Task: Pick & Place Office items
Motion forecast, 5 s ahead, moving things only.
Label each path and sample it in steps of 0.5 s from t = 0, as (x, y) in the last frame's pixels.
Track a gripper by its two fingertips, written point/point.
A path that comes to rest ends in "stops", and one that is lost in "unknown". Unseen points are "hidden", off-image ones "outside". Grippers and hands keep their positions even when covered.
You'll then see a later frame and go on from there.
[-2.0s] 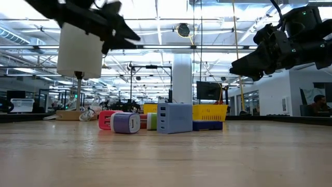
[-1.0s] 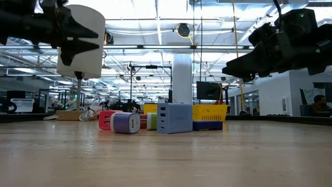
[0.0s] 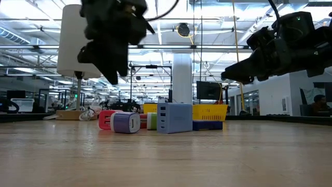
pink USB charger: (110, 120) (110, 120) (109, 120) (107, 120) (107, 120) (106, 120) (130, 80) (164, 53) (172, 55) (166, 55) (174, 43)
robot's left gripper: (117, 85)/(126, 78) (97, 115)/(122, 111) (88, 117)/(113, 117) (87, 123)/(111, 125) (98, 125)/(112, 126) (103, 126)/(113, 126) (121, 97)/(129, 94) (177, 45)/(183, 40) (183, 58)/(188, 53) (164, 44)/(166, 36) (182, 43)/(182, 32)
robot's right gripper: (225, 71)/(221, 75) (226, 74)/(222, 79) (228, 78)/(223, 82) (228, 79)/(223, 83) (228, 79)/(223, 83) (229, 81)/(224, 85) (229, 81)/(224, 85) (229, 82)/(224, 86) (231, 86)/(226, 90) (229, 82)/(224, 85) (203, 62)/(201, 55)

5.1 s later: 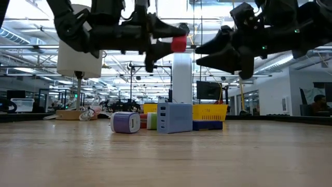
pink USB charger: (179, 42) (186, 41) (186, 42) (187, 42) (190, 43) (190, 46) (197, 52) (209, 54) (222, 55) (223, 54) (221, 59)
robot's left gripper: (185, 43)/(186, 31) (190, 42)/(191, 31) (191, 43)/(192, 32) (193, 41)/(195, 29) (195, 43)/(197, 30) (190, 41)/(192, 22) (158, 36)/(156, 21) (114, 51)/(114, 41) (97, 58)/(97, 49) (93, 61)/(93, 54) (93, 63)/(93, 57)
robot's right gripper: (198, 62)/(196, 53) (191, 47)/(191, 38) (193, 41)/(192, 33) (193, 40)/(192, 33) (193, 42)/(192, 36) (193, 44)/(192, 40) (199, 49)/(198, 48) (216, 42)/(214, 45) (223, 48)/(222, 52) (226, 48)/(223, 53) (225, 50)/(222, 56)

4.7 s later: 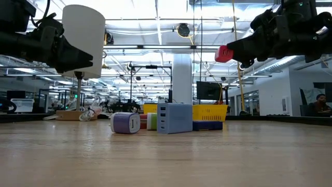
pink USB charger: (224, 54) (219, 62) (206, 78) (200, 91) (199, 100) (199, 102) hidden hidden hidden hidden hidden
robot's right gripper: (227, 47)/(223, 52) (220, 55)/(219, 60) (204, 74)/(207, 77) (196, 86)/(200, 88) (198, 97)/(203, 99) (198, 97)/(203, 99) (199, 98)/(205, 99) (194, 89)/(198, 92) (185, 79)/(187, 83) (177, 72)/(178, 78) (175, 65)/(173, 72)

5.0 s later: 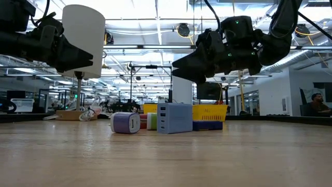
flat dark blue box: (207, 125) (207, 125) (207, 125) (207, 125) (206, 125) (205, 126) (212, 124) (220, 95) (228, 67) (237, 48) (240, 45)
robot's left gripper: (93, 63)/(93, 57) (93, 63)/(93, 57) (93, 63)/(93, 57) (93, 63)/(93, 57) (93, 63)/(93, 57) (93, 63)/(93, 57) (93, 63)/(93, 57) (93, 63)/(93, 57) (93, 63)/(93, 57) (95, 51)/(94, 41) (99, 63)/(100, 46)
robot's right gripper: (175, 65)/(173, 72) (179, 67)/(175, 76) (207, 112)/(197, 112) (220, 131)/(207, 126) (223, 132)/(213, 130) (223, 132)/(215, 131) (224, 128)/(216, 127) (228, 96)/(220, 97) (239, 70)/(231, 72) (250, 44)/(242, 48) (248, 42)/(241, 46)

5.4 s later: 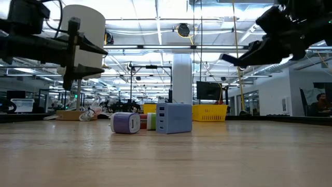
flat dark blue box: (233, 60) (224, 70) (223, 62) (223, 62) (223, 62) (223, 62) (218, 60) (198, 61) (173, 64) (153, 67) (148, 77)
robot's left gripper: (106, 69)/(109, 52) (146, 67)/(152, 51) (200, 63)/(206, 44) (218, 65)/(226, 46) (218, 64)/(223, 50) (216, 63)/(220, 55) (214, 57)/(216, 53) (187, 46)/(189, 44) (155, 60)/(157, 58) (152, 64)/(154, 62) (151, 67)/(153, 65)
robot's right gripper: (239, 63)/(235, 63) (230, 73)/(226, 71) (229, 66)/(225, 64) (229, 67)/(225, 64) (229, 67)/(225, 64) (229, 67)/(225, 64) (228, 62)/(224, 62) (235, 37)/(231, 43) (241, 36)/(236, 43) (245, 29)/(237, 39) (245, 30)/(237, 40)

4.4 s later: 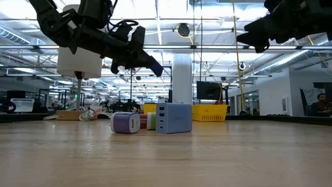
flat dark blue box: (154, 65) (149, 75) (145, 84) (145, 88) (148, 87) (149, 88) (148, 92) (150, 98) (149, 98) hidden hidden
robot's left gripper: (153, 63)/(155, 62) (152, 65)/(154, 63) (144, 76)/(147, 74) (145, 90)/(147, 88) (151, 81)/(153, 80) (149, 86)/(152, 85) (147, 89)/(150, 88) (150, 96)/(153, 95) stops

